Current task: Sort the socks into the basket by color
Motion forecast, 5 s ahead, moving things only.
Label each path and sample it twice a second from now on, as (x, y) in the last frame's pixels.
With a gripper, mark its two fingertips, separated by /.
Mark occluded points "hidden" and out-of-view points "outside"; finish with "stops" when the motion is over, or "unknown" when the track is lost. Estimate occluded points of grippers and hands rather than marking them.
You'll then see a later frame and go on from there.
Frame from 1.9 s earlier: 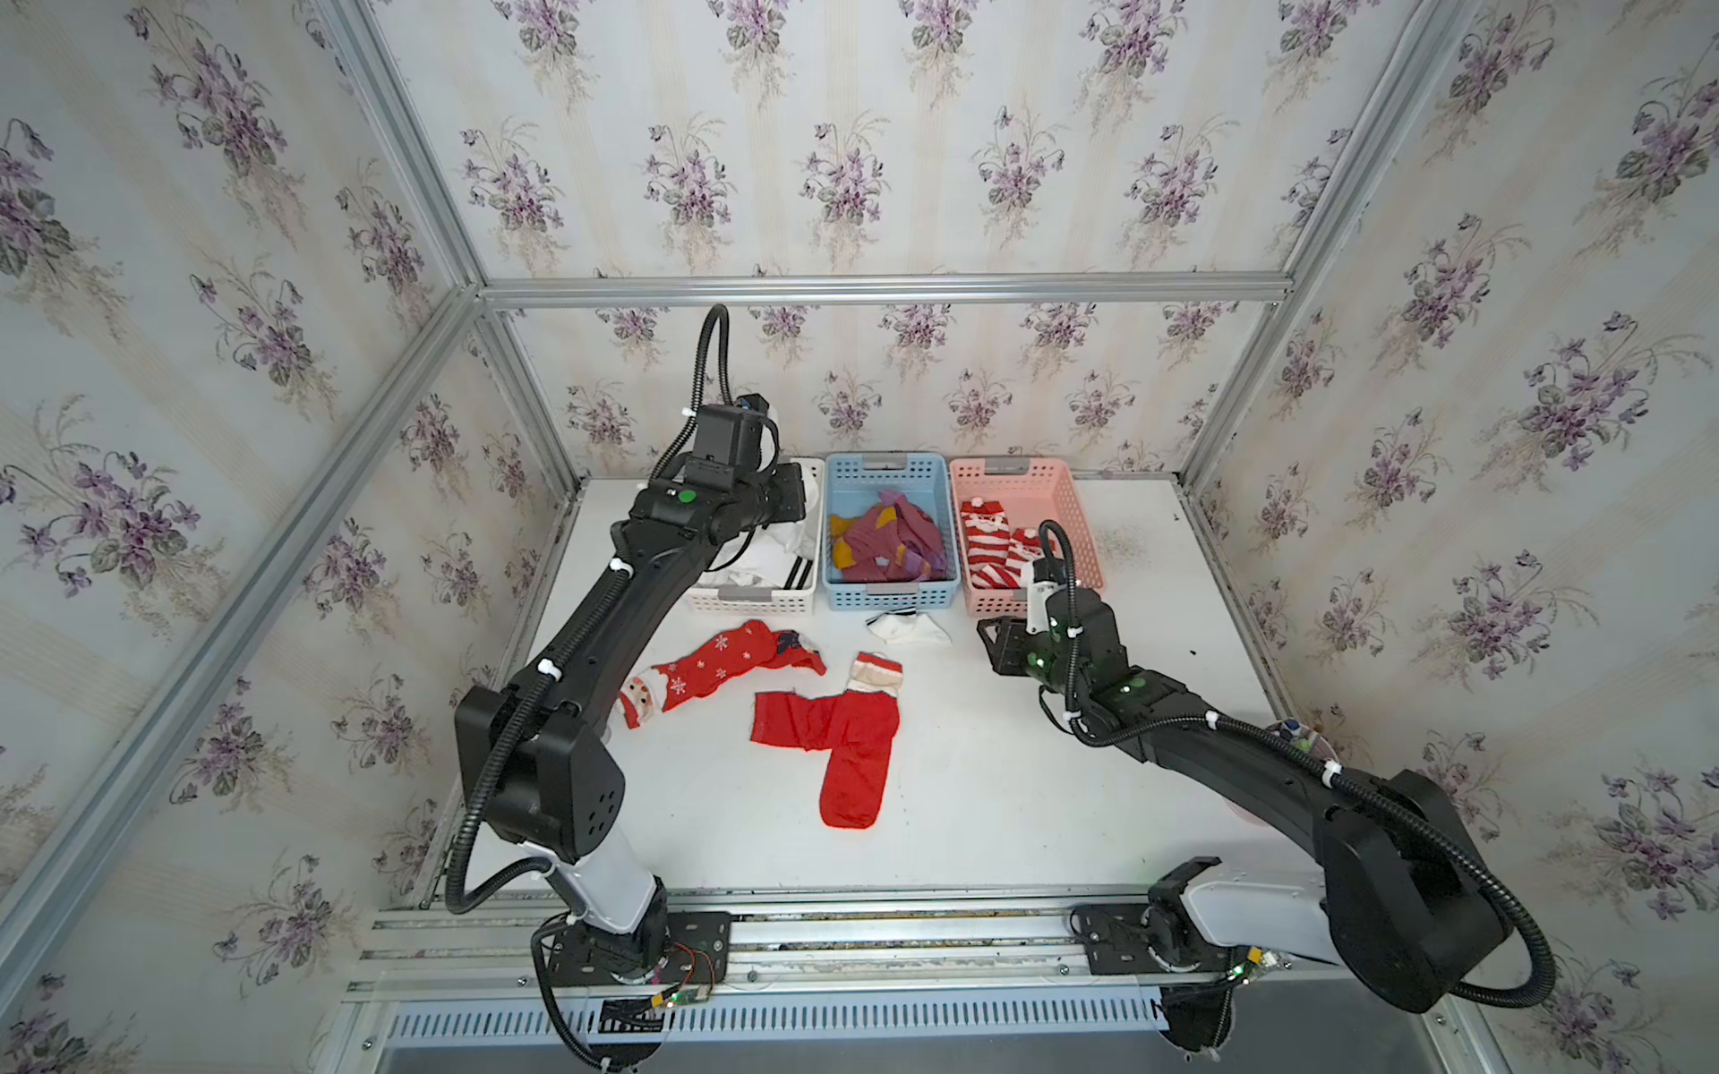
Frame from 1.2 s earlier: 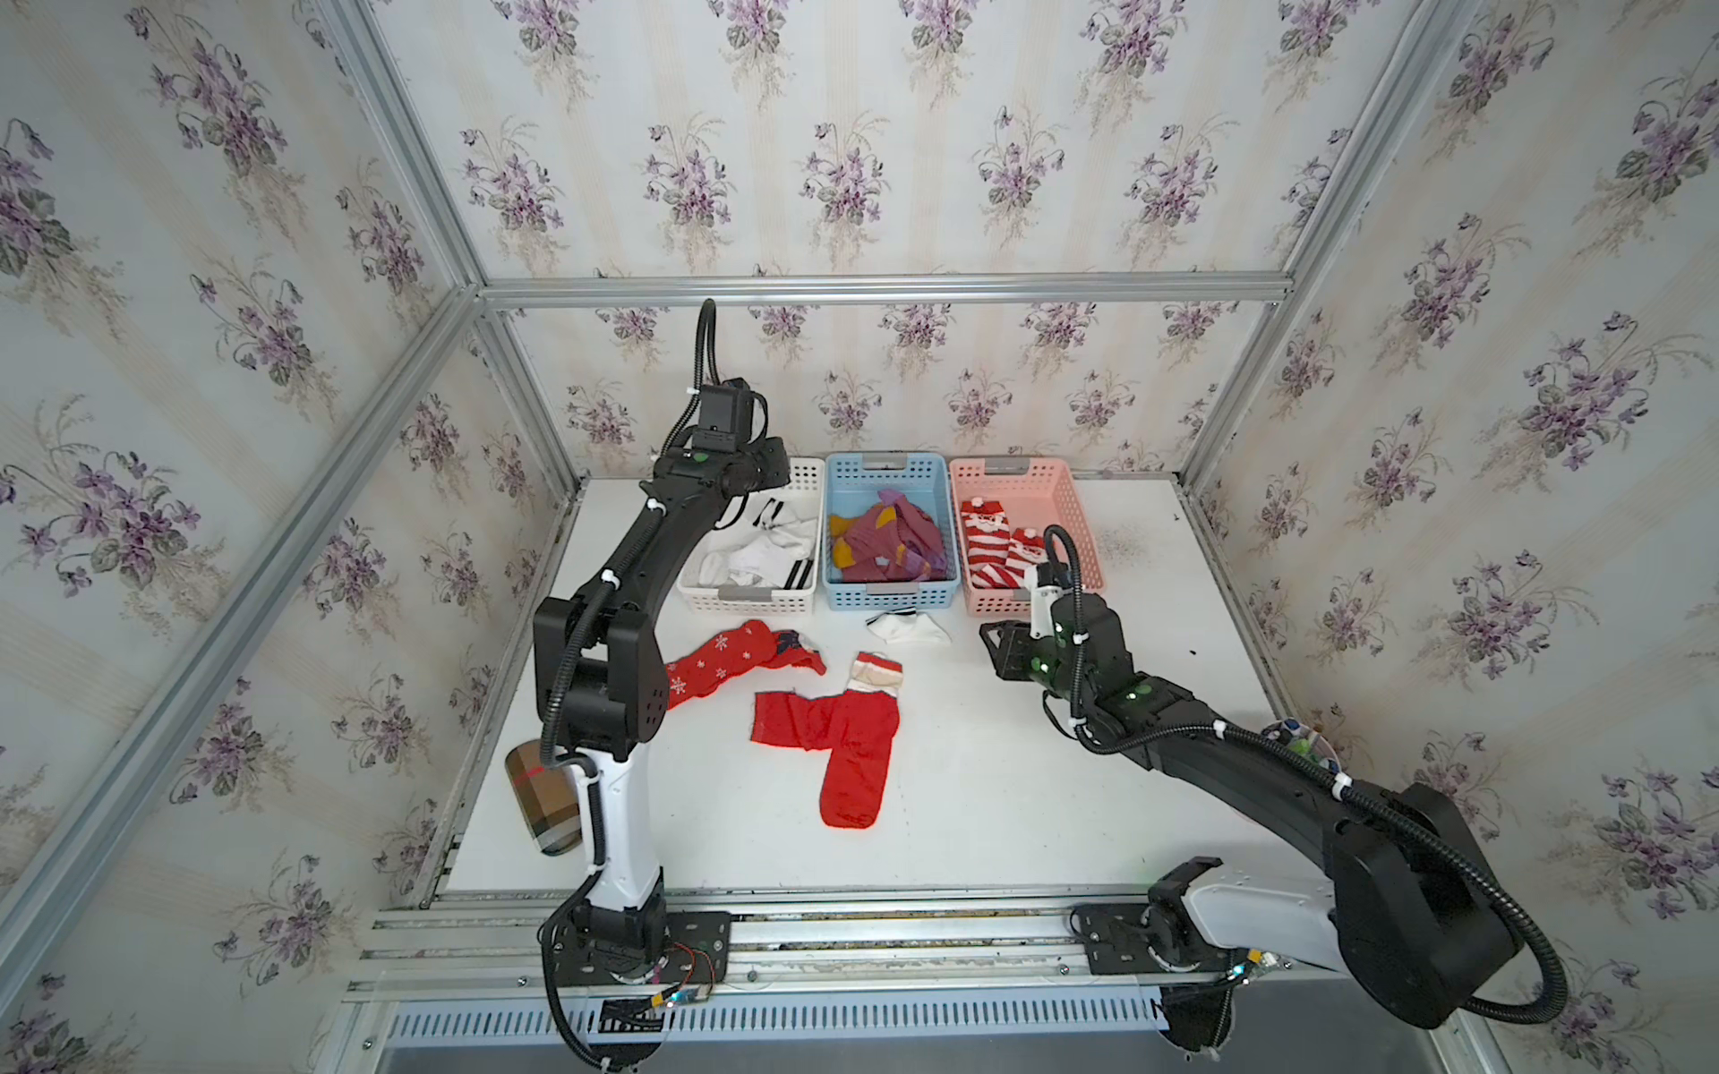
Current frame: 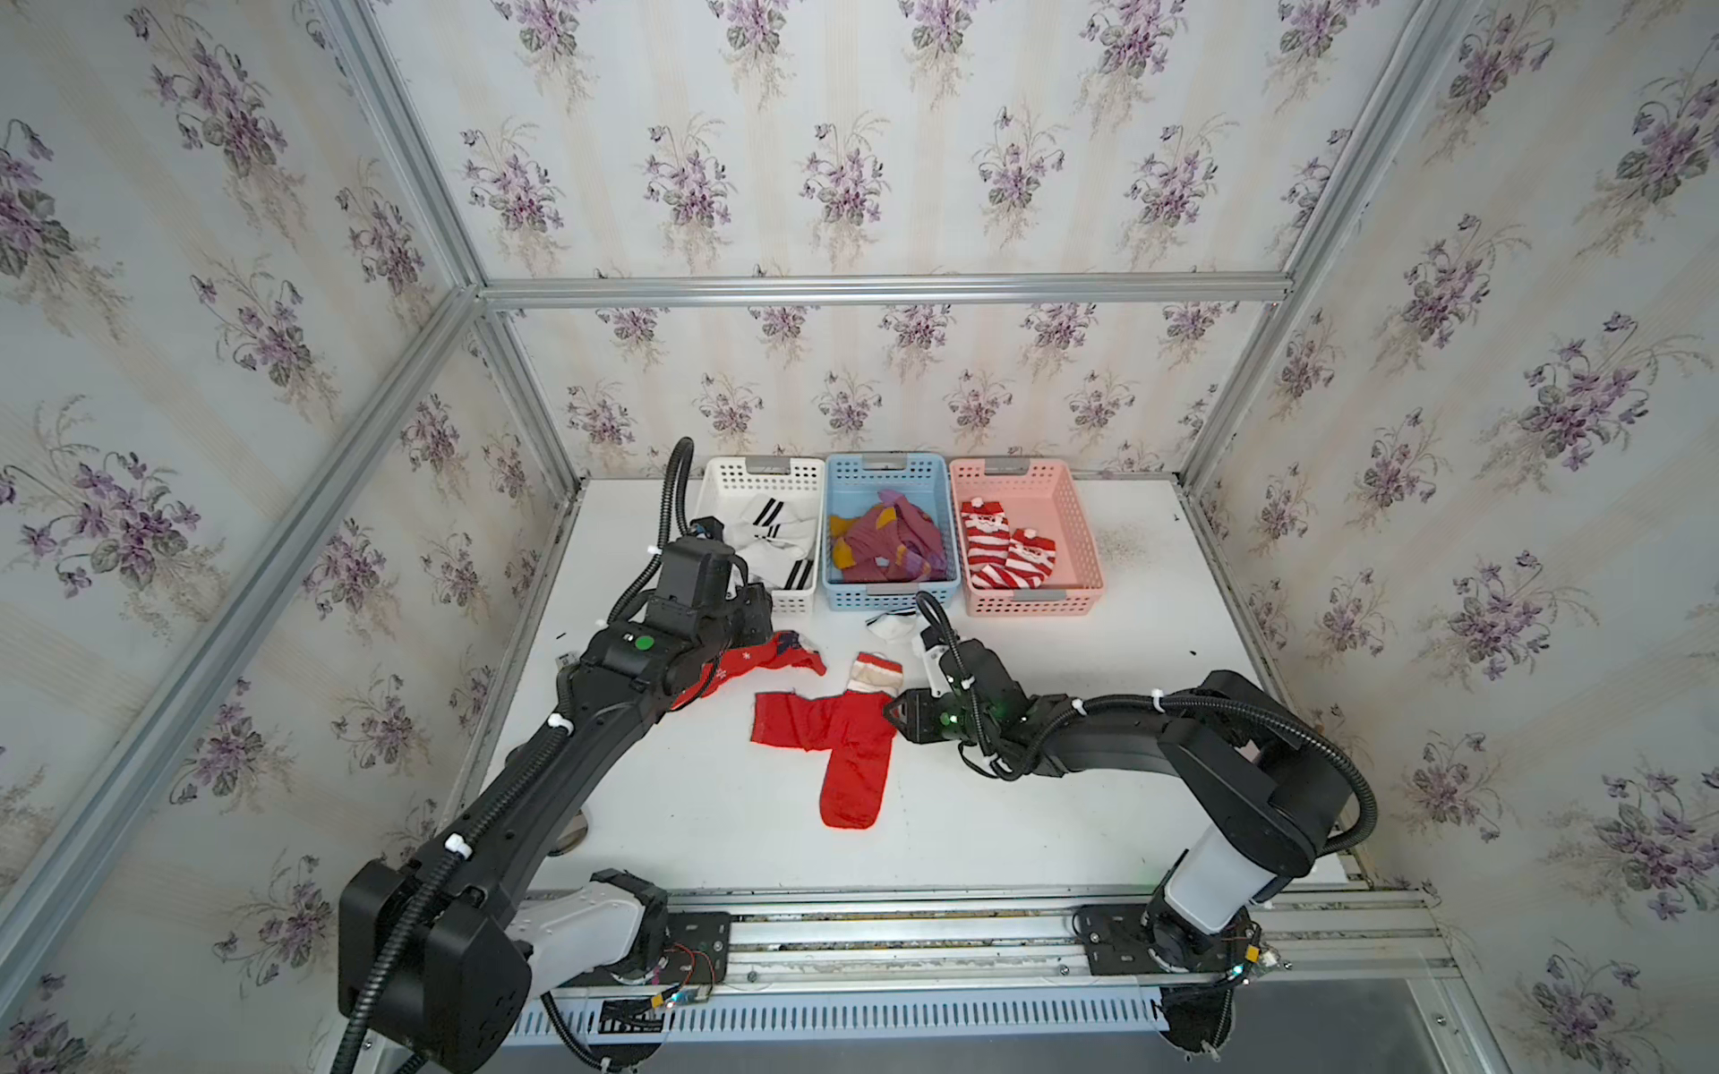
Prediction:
red Santa sock: (822, 720) (843, 698) (863, 675) (927, 685) (910, 705) (881, 714) (881, 714) (881, 714) (879, 712) (875, 708) (898, 663)
robot's right gripper: (885, 709)/(901, 706) (884, 714)/(890, 713) (905, 649)/(905, 649) (965, 581)/(965, 581) (862, 683)/(873, 678) (882, 678)/(902, 670) (934, 708)/(957, 704) (945, 716)/(967, 714) (942, 714)/(955, 713) (945, 709)/(945, 709) (944, 630)/(945, 630)

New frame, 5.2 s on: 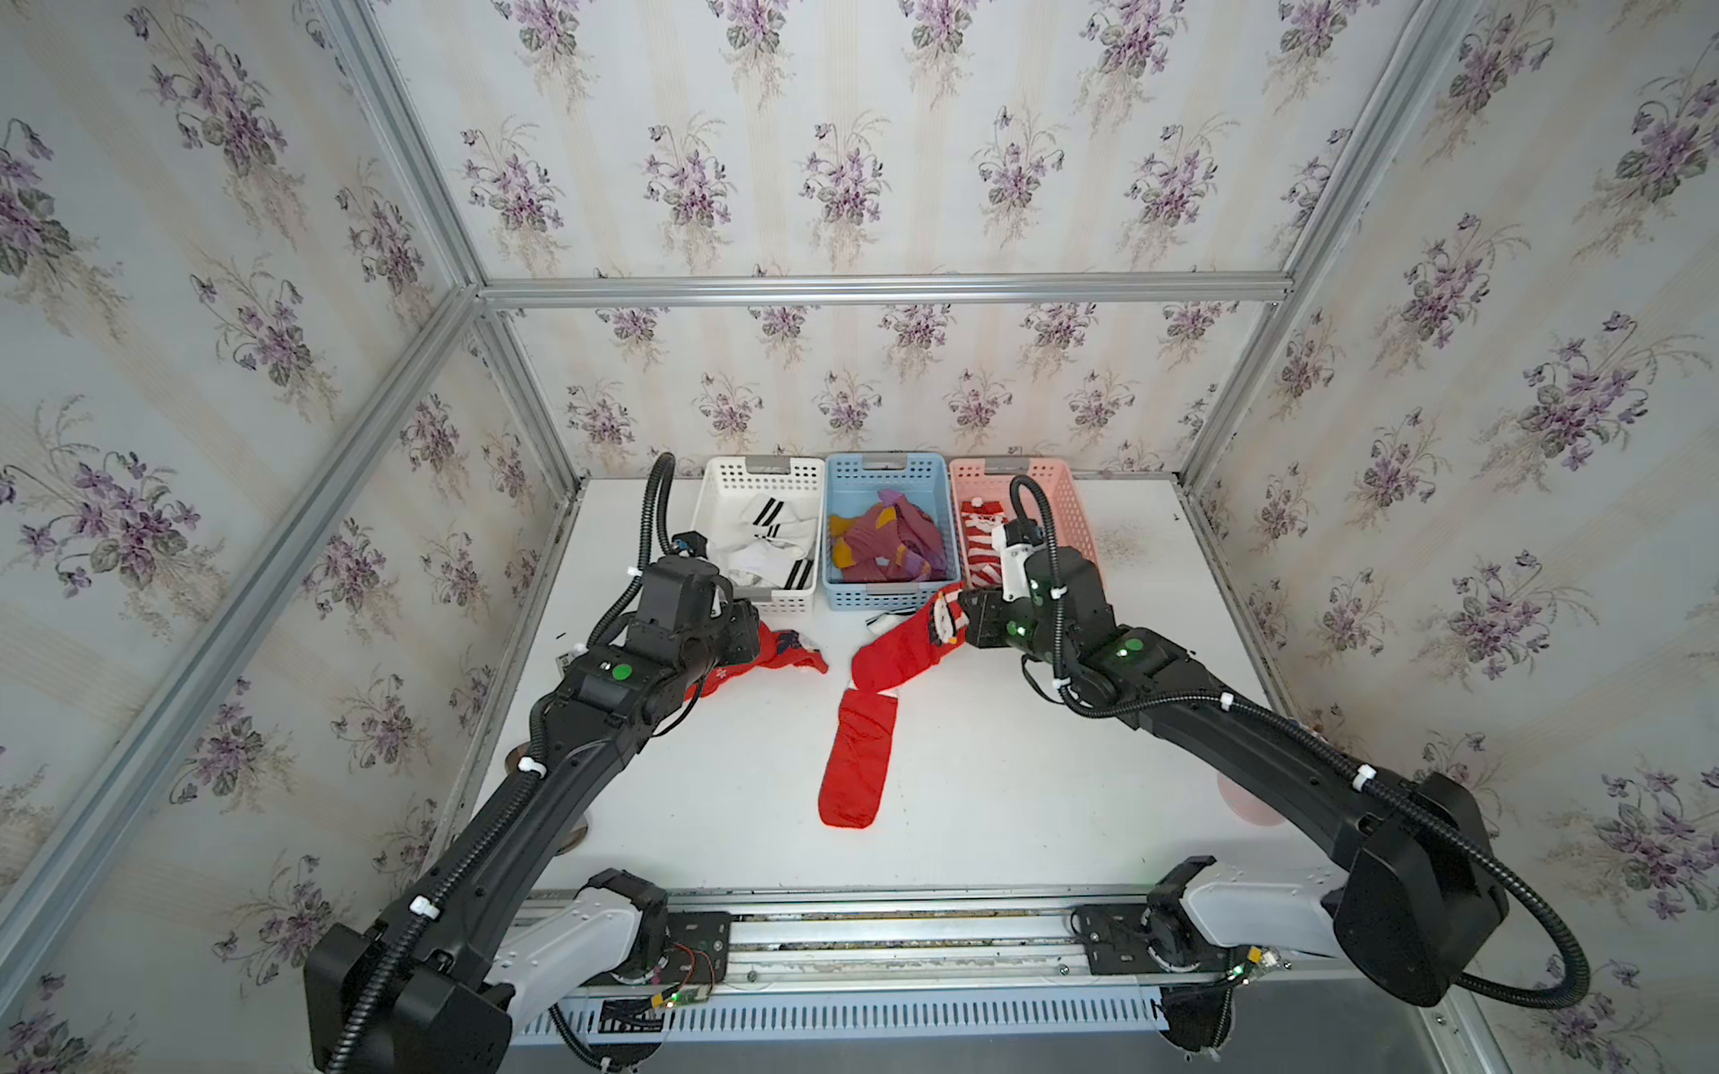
red Santa sock: (911, 642) (960, 569) (1010, 497) (1021, 539) (1031, 558) stops
red snowflake sock: (698, 671) (698, 671) (698, 671) (698, 671) (698, 671) (698, 671) hidden hidden hidden hidden (744, 674)
robot's left gripper: (720, 616)/(755, 611) (719, 616)/(755, 611) (721, 622)/(757, 617) (721, 626)/(756, 620) (721, 636)/(760, 630) (736, 663)/(775, 655) (779, 655)/(815, 650) (792, 648)/(827, 645) (797, 654)/(822, 652) (812, 642)/(819, 641) (810, 605)/(825, 605)
robot's right gripper: (958, 597)/(959, 597) (1017, 490)/(1017, 491) (1044, 408)/(1044, 408) (1033, 480)/(1048, 485) (1034, 489)/(1053, 494) (1004, 546)/(1024, 549) (1008, 585)/(1028, 588) (1016, 591)/(1037, 595) stops

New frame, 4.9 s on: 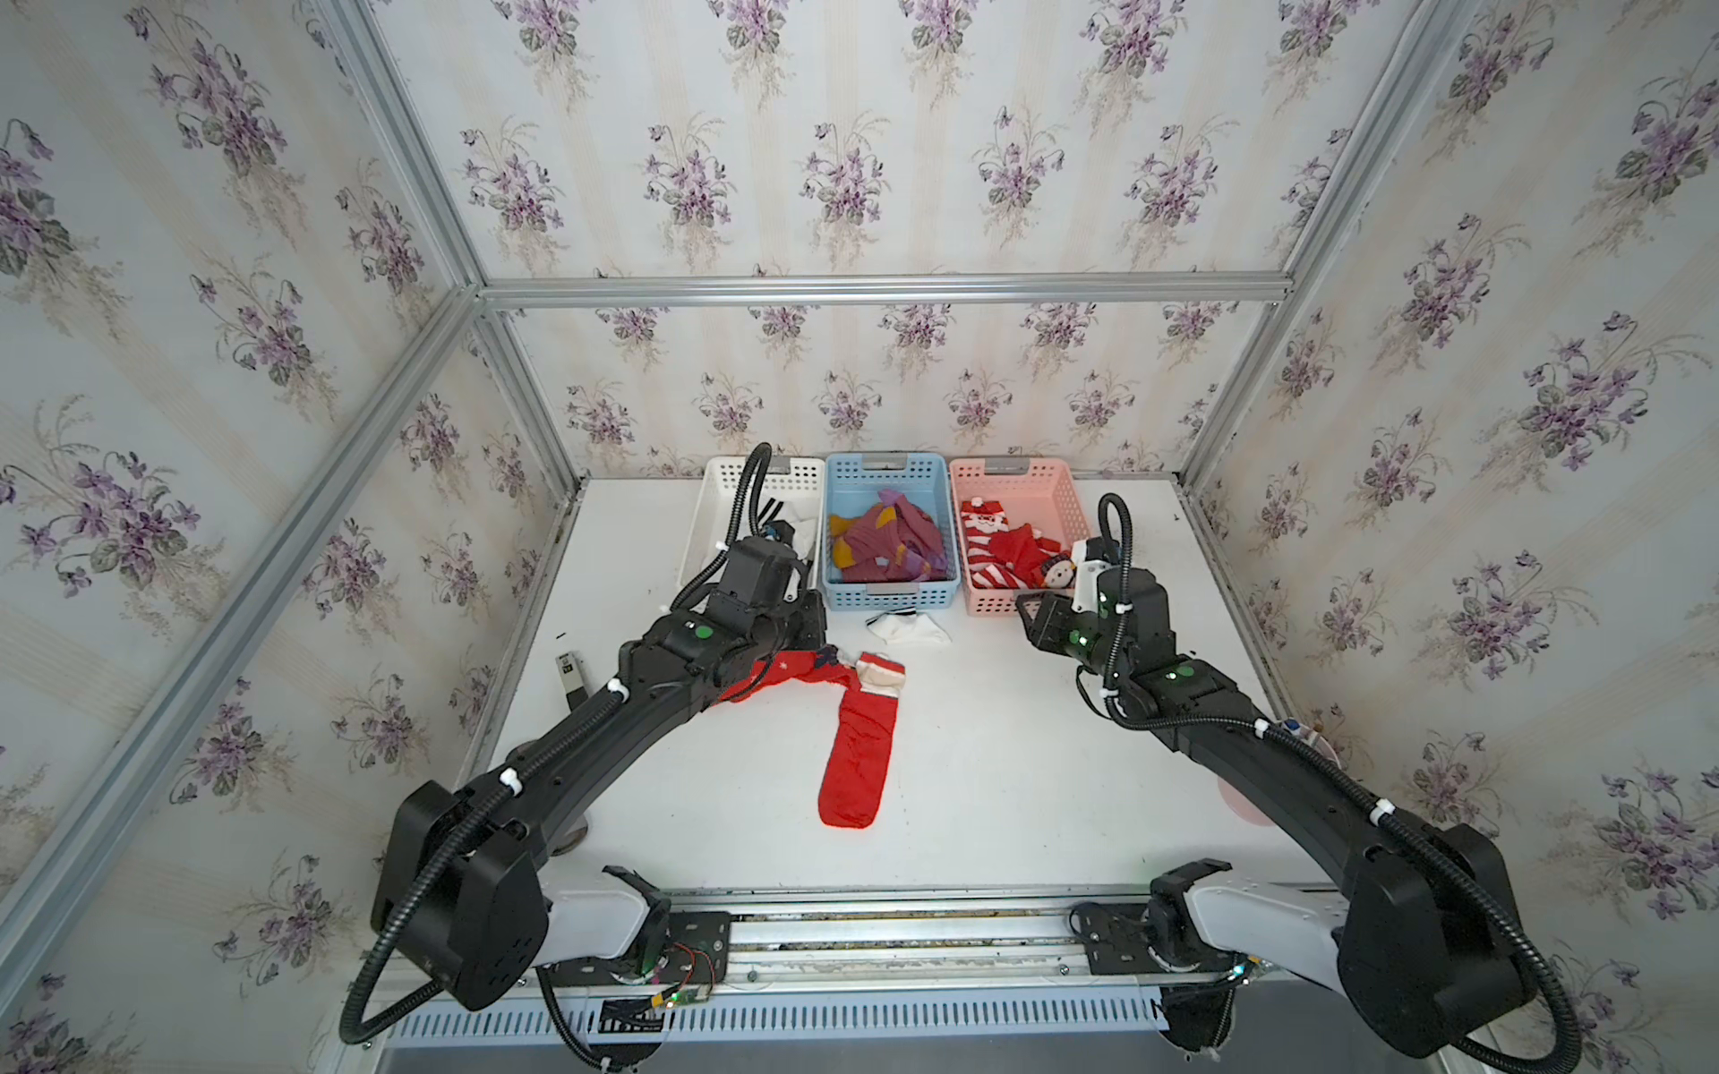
red sock with dark patch: (817, 666) (819, 666) hidden hidden hidden (850, 639) (884, 603) (923, 569) (983, 540) (1010, 556) (1010, 558)
red snowflake sock: (744, 674) hidden hidden hidden (760, 685) (792, 683) (800, 681) stops
robot's left gripper: (812, 607)/(821, 607) (817, 645)/(848, 646) (836, 664)/(864, 665) (842, 675)/(852, 676) (844, 635)/(845, 635) (854, 611)/(855, 611) (877, 587)/(879, 587) (933, 522)/(934, 522) (1009, 465)/(1011, 466) (1011, 504)/(1036, 511) (968, 510)/(998, 521)

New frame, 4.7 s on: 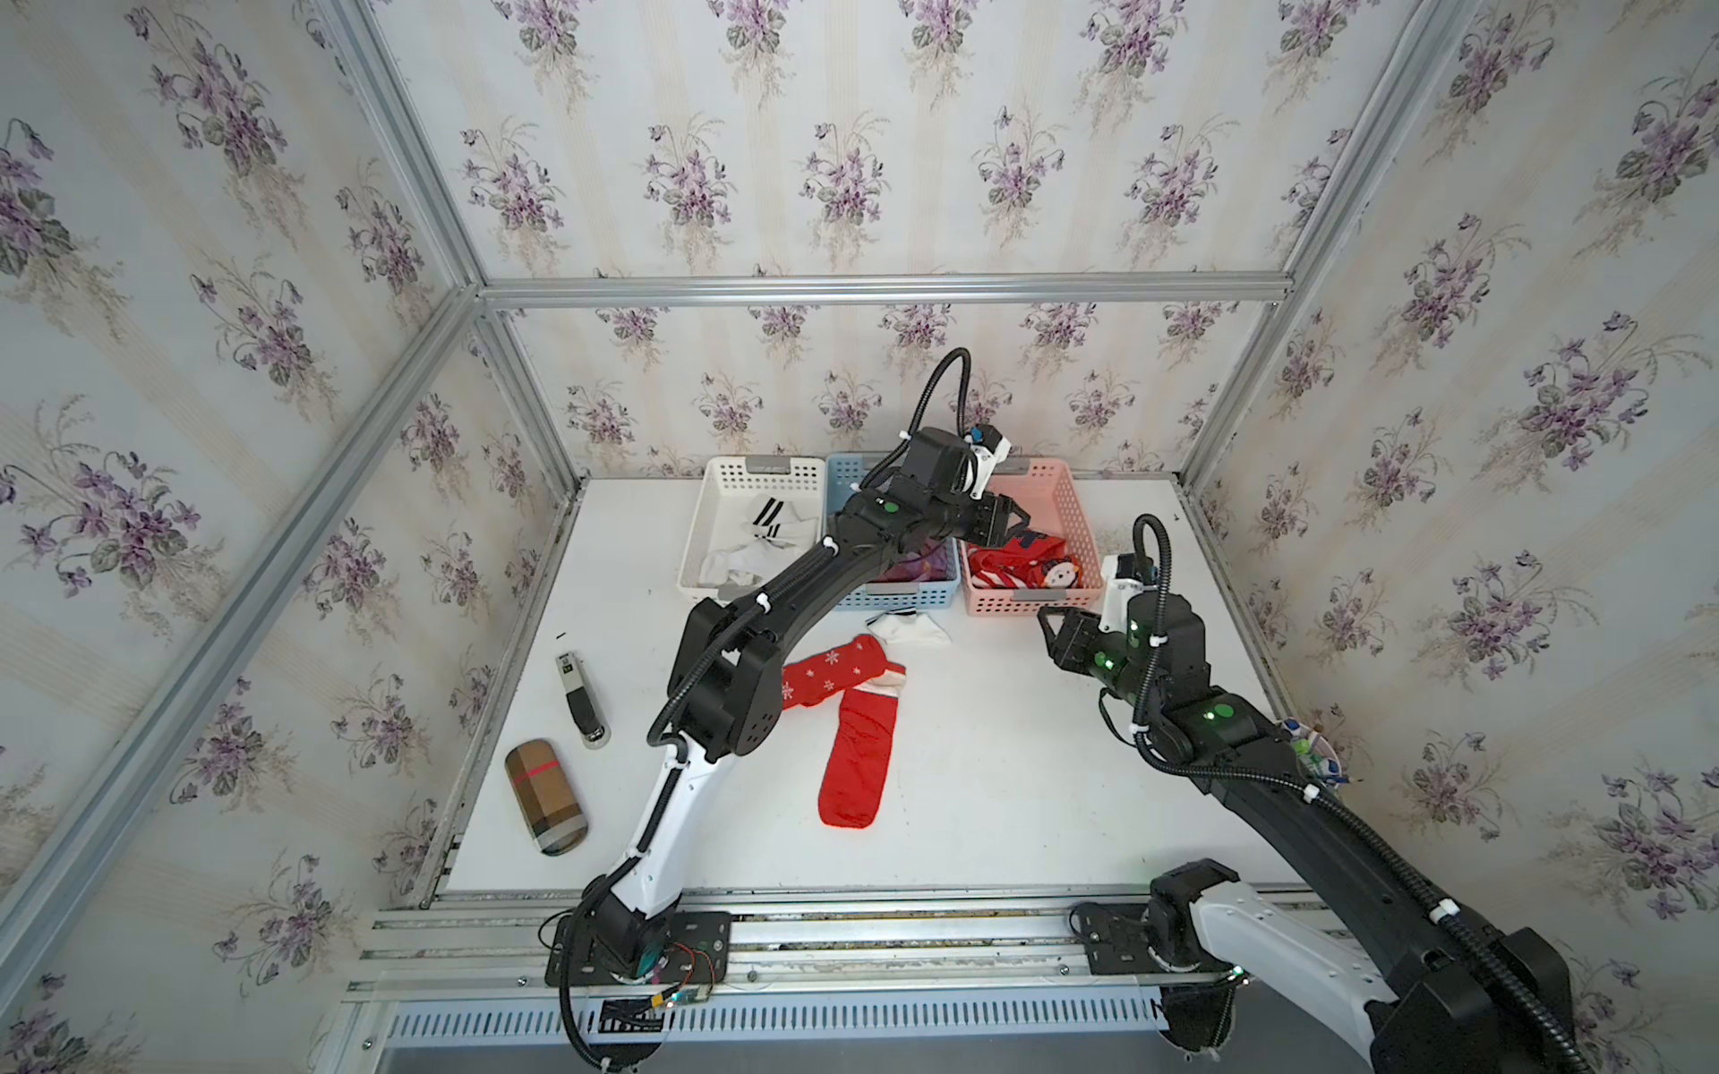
red snowflake sock: (806, 679) (806, 679) (806, 679) (806, 679) (806, 679) (808, 678) (812, 675) (815, 669) (807, 653) (783, 615) (844, 563)
robot's left gripper: (1002, 509)/(1028, 517) (929, 530)/(961, 541) (834, 611)/(870, 620) (769, 664)/(807, 665) (724, 709)/(763, 701) (723, 721)/(756, 712) (726, 719)/(753, 711) (742, 708)/(747, 707) (745, 665)/(746, 665) (761, 597)/(762, 597) (819, 535)/(820, 535)
robot's right gripper: (1042, 609)/(1064, 614) (1033, 614)/(1055, 619) (993, 624)/(1013, 628) (923, 643)/(943, 642) (904, 640)/(924, 639) (899, 644)/(918, 642) (880, 665)/(897, 661) (871, 675)/(889, 670) (872, 667)/(890, 662) (882, 654)/(900, 649) (903, 652)/(923, 645)

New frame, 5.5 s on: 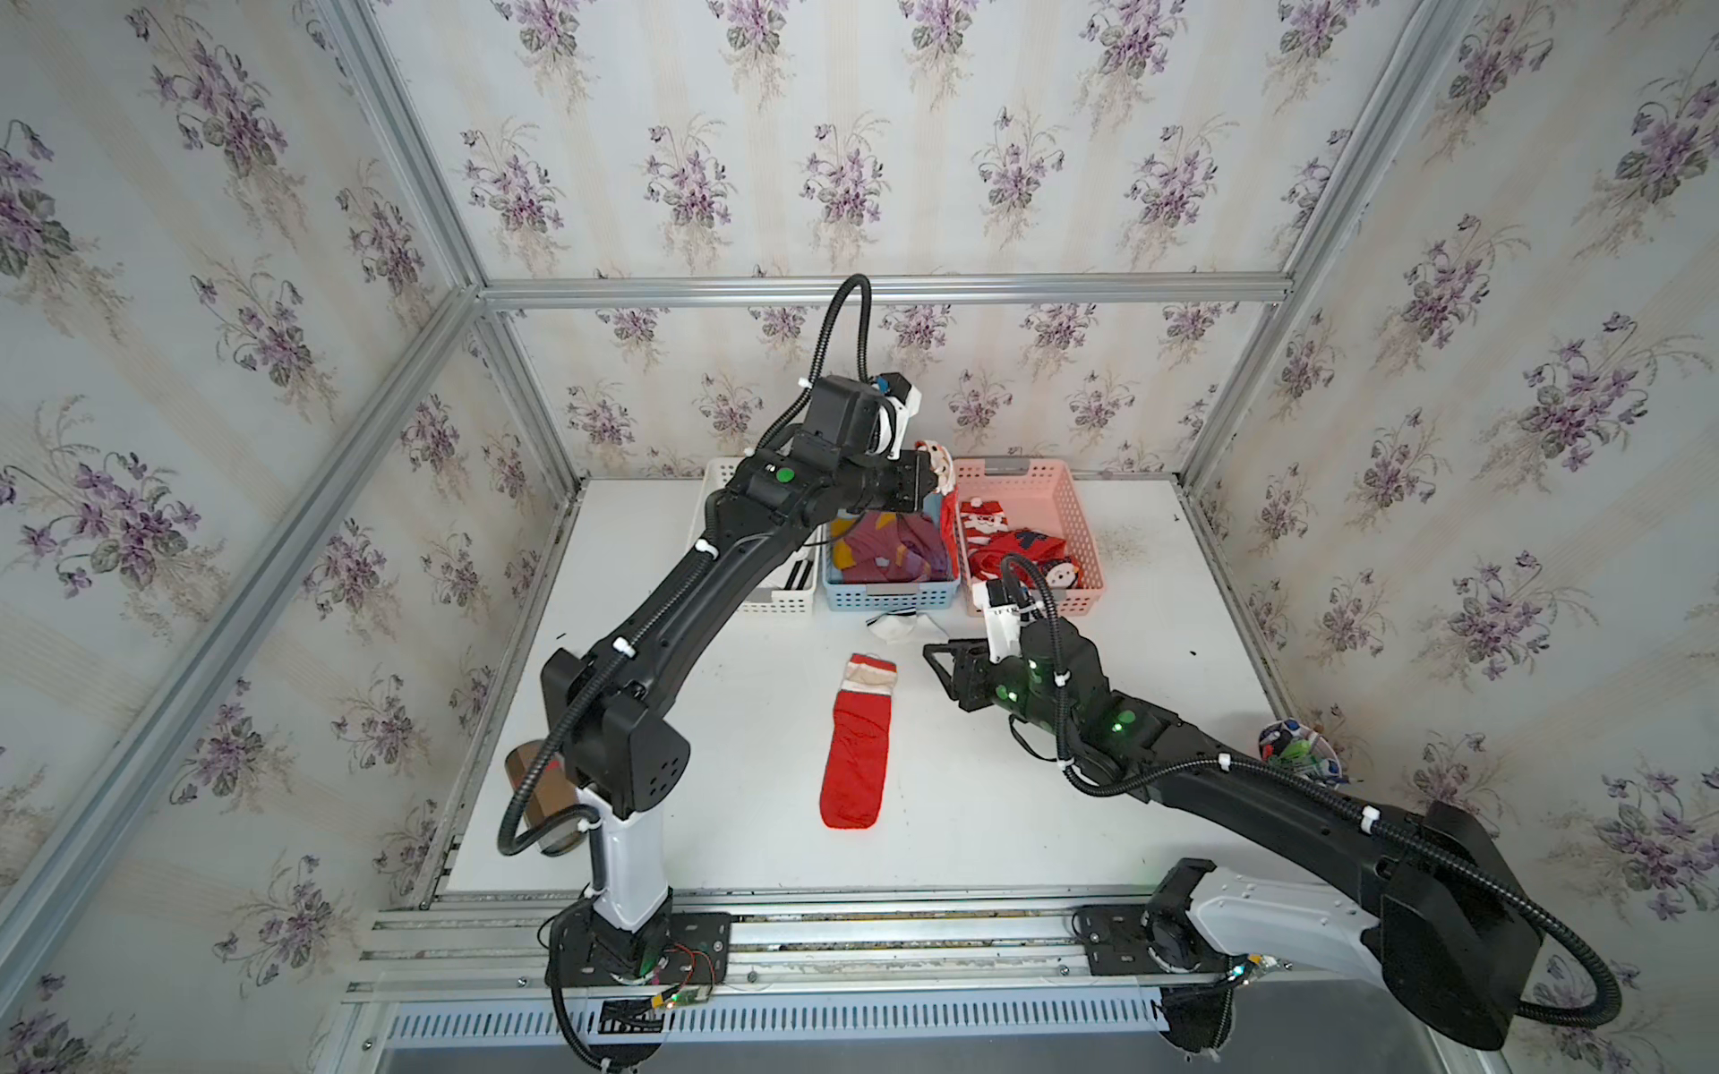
red snowflake sock: (943, 505) (995, 501) (1020, 533) (1015, 548) stops
robot's left gripper: (929, 476)/(930, 476) (998, 463)/(998, 463) (1006, 491)/(1022, 490) (990, 479)/(1013, 478) (930, 485)/(960, 487) (835, 548)/(871, 549) (785, 605)/(821, 605) (770, 623)/(807, 622) stops
robot's right gripper: (925, 648)/(946, 642) (935, 654)/(956, 650) (939, 655)/(961, 651) (941, 651)/(963, 647) (940, 618)/(966, 613) (915, 631)/(939, 626) (895, 678)/(916, 672) (882, 695)/(902, 690) (873, 703)/(891, 698) (872, 697)/(880, 696) (870, 679)/(870, 679)

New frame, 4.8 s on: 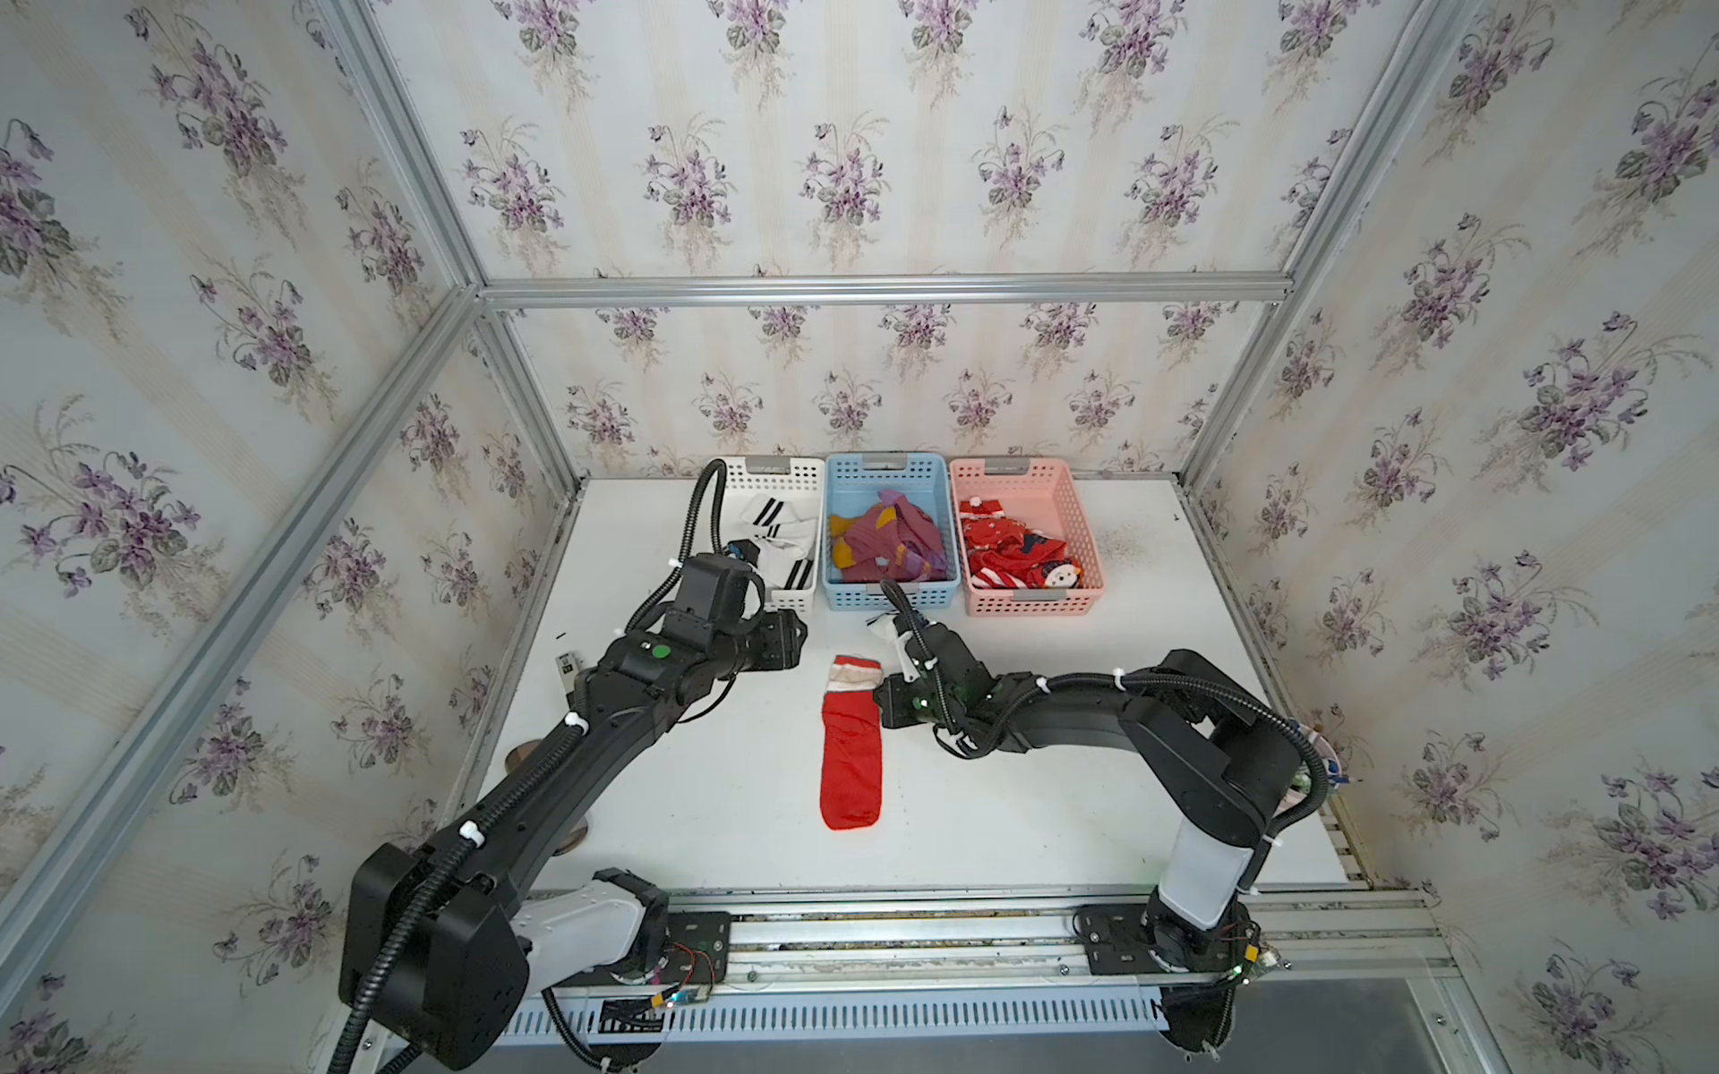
red sock with white cuff: (851, 744) (862, 712) (930, 627) (1007, 545) stops
robot's left gripper: (766, 629)/(804, 627) (765, 628)/(804, 627) (766, 629)/(804, 628) (768, 630)/(806, 629) (768, 634)/(807, 632) (772, 635)/(810, 633) (821, 637)/(860, 639) (858, 654)/(898, 660) (881, 625)/(919, 630) (889, 621)/(915, 625) (894, 627)/(901, 628)
robot's right gripper: (873, 694)/(874, 694) (868, 657)/(868, 657) (923, 587)/(923, 587) (1049, 490)/(1049, 490) (1014, 479)/(1022, 479) (1001, 486)/(1019, 487) (1017, 537)/(1036, 538) (1033, 568)/(1053, 570) (1048, 571)/(1071, 574) (1054, 573)/(1078, 576) (1056, 581)/(1080, 584)

